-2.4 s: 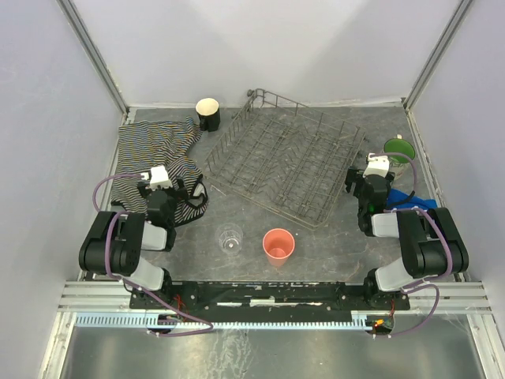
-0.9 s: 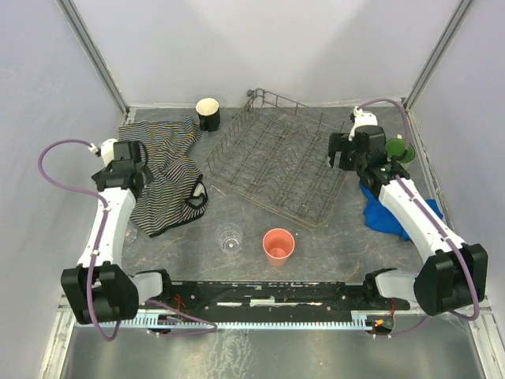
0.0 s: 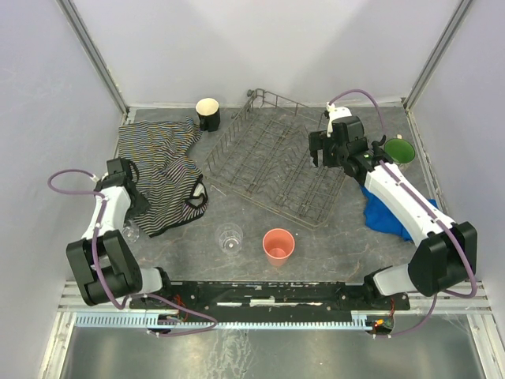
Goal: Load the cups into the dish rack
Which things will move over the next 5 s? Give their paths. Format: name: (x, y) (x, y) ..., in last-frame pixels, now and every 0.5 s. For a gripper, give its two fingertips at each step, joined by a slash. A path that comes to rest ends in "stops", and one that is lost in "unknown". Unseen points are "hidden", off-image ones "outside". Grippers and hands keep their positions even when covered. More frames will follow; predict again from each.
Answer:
small clear plastic cup: (129, 231) (134, 217) (160, 174) (212, 140) (230, 140) (234, 140) (238, 140) (252, 136) (280, 115) (305, 111) (312, 112)
robot's left gripper: (130, 226)/(143, 214) (137, 207)/(137, 207) (160, 164)/(160, 163) (211, 129)/(211, 129) (230, 130)/(230, 129) (232, 127)/(232, 127) (235, 127)/(235, 127) (220, 130)/(226, 108) (202, 145)/(217, 128) (195, 139)/(217, 130) (193, 142)/(216, 139)
robot's right gripper: (312, 157)/(339, 154) (309, 161)/(335, 157) (281, 165)/(302, 160) (257, 156)/(266, 163) (256, 128)/(253, 141) (252, 128)/(249, 143) (244, 130)/(242, 143) (257, 129)/(257, 141) (282, 106)/(295, 113) (296, 114)/(314, 117) (301, 113)/(320, 113)

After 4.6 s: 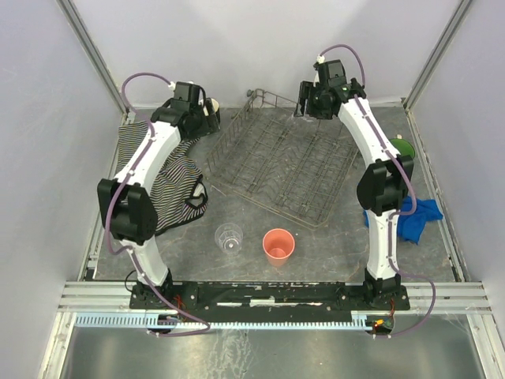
small clear plastic cup: (309, 111) (312, 112) (309, 114) (304, 119) stops
large clear plastic cup: (229, 238) (229, 238) (229, 238) (229, 238) (229, 238) (229, 238) (229, 238) (229, 238) (231, 238) (235, 221) (243, 183)
robot's left gripper: (195, 138)/(217, 130) (193, 142)/(215, 139) (191, 141)/(214, 139) (190, 142)/(213, 140) (189, 144)/(213, 142) (181, 155)/(208, 150) (200, 202)/(225, 201) (206, 230)/(230, 230) (212, 235)/(229, 236) (225, 230)/(226, 230) (222, 170)/(222, 170)
robot's right gripper: (297, 114)/(315, 116) (302, 115)/(320, 114) (299, 116)/(317, 115) (297, 121)/(315, 121) (295, 120)/(315, 119) (293, 125)/(315, 123) (300, 116)/(325, 115) (310, 127)/(336, 126) (312, 131)/(339, 130) (308, 134)/(333, 134) (287, 140)/(305, 145)

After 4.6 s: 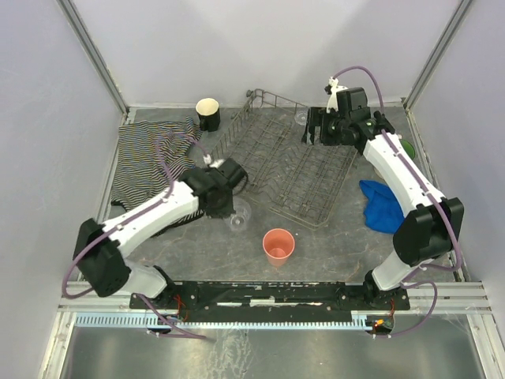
large clear plastic cup: (237, 214) (246, 171) (255, 128) (255, 123) (254, 123) (252, 122) (254, 122) (257, 122) (276, 123) (295, 128) (297, 125)
robot's left gripper: (224, 215)/(225, 215) (226, 160)/(226, 159) (247, 137)/(247, 137) (248, 131)/(248, 131) (247, 132)/(247, 132) (246, 131)/(246, 130) (246, 132)/(246, 132) (243, 141)/(246, 131) (226, 155)/(237, 136) (220, 166)/(235, 148) (221, 169)/(236, 153)
robot's right gripper: (302, 139)/(326, 140) (286, 140)/(299, 148) (281, 122)/(278, 139) (276, 116)/(269, 135) (272, 117)/(265, 136) (267, 114)/(260, 133) (262, 115)/(257, 131) (261, 117)/(258, 131) (278, 114)/(285, 125) (293, 128)/(310, 132) (289, 126)/(308, 124)

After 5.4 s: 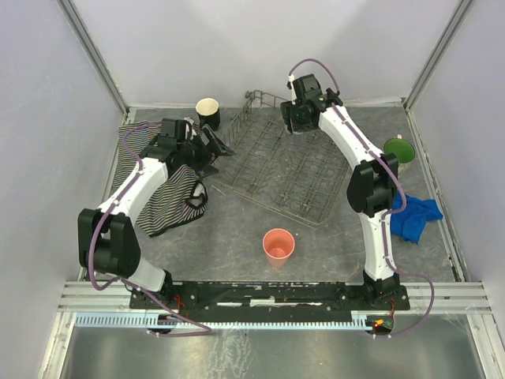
large clear plastic cup: (296, 127) (294, 130) (293, 134) (292, 137) (292, 140) stops
robot's left gripper: (219, 170)/(234, 154) (217, 172)/(232, 156) (216, 176)/(232, 159) (215, 177)/(230, 160) (214, 177)/(230, 160) (214, 177)/(230, 161) (204, 191)/(223, 174) (227, 220)/(252, 215) (240, 226)/(266, 226) (246, 229)/(272, 231) (256, 235)/(270, 236)
robot's right gripper: (289, 133)/(307, 129) (286, 134)/(304, 130) (283, 136)/(301, 132) (285, 141)/(303, 137) (285, 142)/(302, 138) (284, 145)/(306, 139) (286, 145)/(310, 139) (299, 134)/(326, 129) (313, 151)/(342, 147) (316, 156)/(345, 152) (317, 160)/(346, 156)

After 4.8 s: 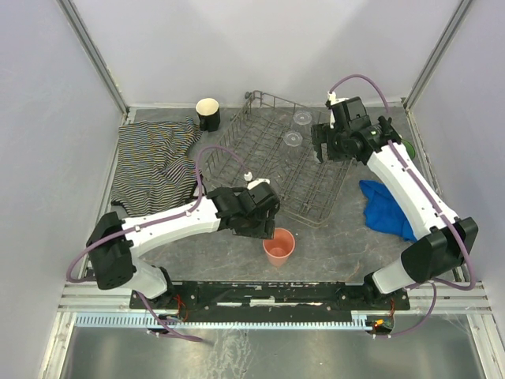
pink plastic cup: (279, 246) (276, 242) (276, 215) (265, 162) (271, 151) (274, 149) (275, 146) (275, 145) (273, 145) stops
robot's left gripper: (250, 233)/(272, 236) (263, 240)/(265, 240) (260, 207)/(262, 207) (257, 170)/(258, 169) (261, 158)/(262, 158) (265, 157)/(265, 156) (266, 152)/(267, 151) (267, 152)/(267, 152) (263, 153)/(264, 152) (262, 154)/(263, 153) (260, 160)/(263, 152)
robot's right gripper: (317, 158)/(346, 154) (319, 162)/(348, 158) (306, 164)/(331, 165) (296, 148)/(302, 162) (301, 135)/(296, 154) (302, 135)/(297, 154) (292, 143)/(288, 163) (290, 145)/(287, 164) (290, 141)/(286, 160) (288, 140)/(285, 156) (286, 138)/(284, 153)

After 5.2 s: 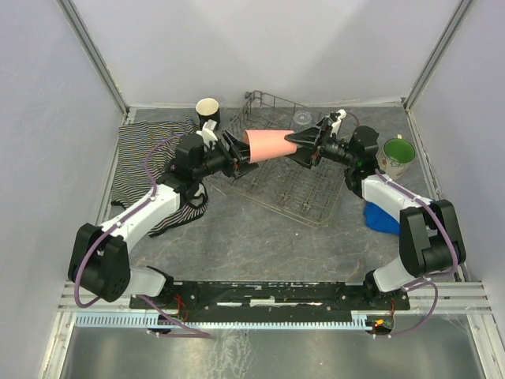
pink plastic cup: (270, 145) (276, 148) (283, 151) (285, 150) (282, 149) (281, 153) (281, 155) (280, 161) (278, 166) (276, 169) (275, 171)
robot's left gripper: (258, 164)/(263, 152) (235, 165)/(242, 150) (228, 175)/(238, 160) (229, 177)/(240, 162) (224, 176)/(235, 162) (223, 176)/(234, 162) (223, 177)/(234, 163) (222, 177)/(233, 163) (220, 178)/(231, 164) stops
robot's right gripper: (286, 139)/(284, 153) (285, 138)/(288, 151) (291, 140)/(303, 147) (284, 136)/(302, 135) (280, 141)/(298, 136) (279, 145)/(297, 139) (278, 147)/(296, 141) (277, 150)/(294, 145) (274, 156)/(291, 150) (271, 160)/(288, 153) (270, 164)/(287, 156)

